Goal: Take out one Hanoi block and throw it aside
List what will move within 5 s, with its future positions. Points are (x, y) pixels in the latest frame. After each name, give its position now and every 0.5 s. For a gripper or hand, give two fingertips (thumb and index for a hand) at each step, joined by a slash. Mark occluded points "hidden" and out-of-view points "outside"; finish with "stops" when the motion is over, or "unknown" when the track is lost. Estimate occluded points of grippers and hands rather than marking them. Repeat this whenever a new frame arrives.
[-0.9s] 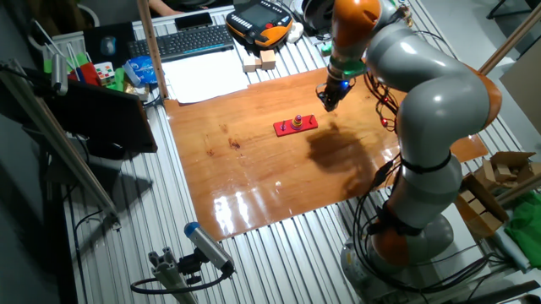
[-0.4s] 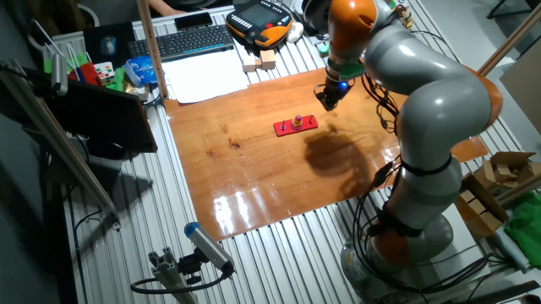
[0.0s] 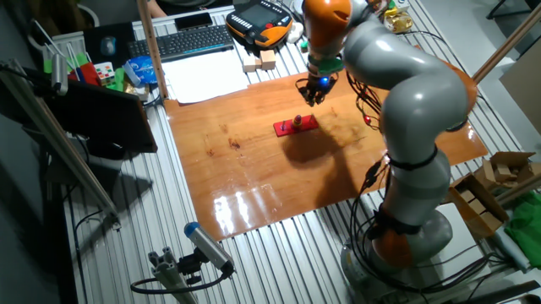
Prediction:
robot gripper: (311, 106)/(320, 103) (303, 106)/(313, 102) (296, 108)/(307, 105) (295, 113)/(306, 110) (295, 117)/(306, 113) (295, 118)/(305, 115) (294, 120)/(304, 117) stops

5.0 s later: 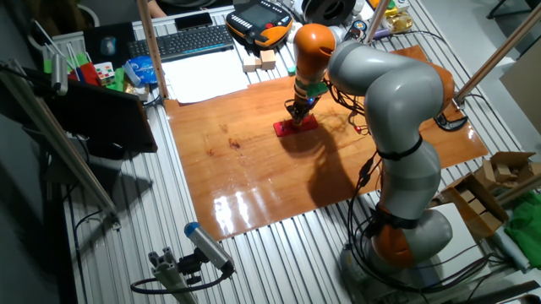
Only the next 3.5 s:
small Hanoi ring block: (298, 119) (299, 117) (305, 111) (312, 107) (317, 104) (313, 105) (308, 107) (304, 106)
robot gripper: (296, 120)/(301, 118) (297, 117)/(302, 116) (303, 112)/(308, 110) (310, 108)/(315, 106) (314, 106)/(319, 104) (311, 107)/(316, 105) (305, 107)/(310, 106) (302, 106)/(307, 105)
human hand: (161, 17)/(167, 16) (161, 17)/(167, 16) (161, 17)/(167, 16) (161, 17)/(167, 16) (161, 17)/(167, 16) (168, 15)/(176, 14) (190, 13)/(195, 16) (209, 17)/(206, 25)

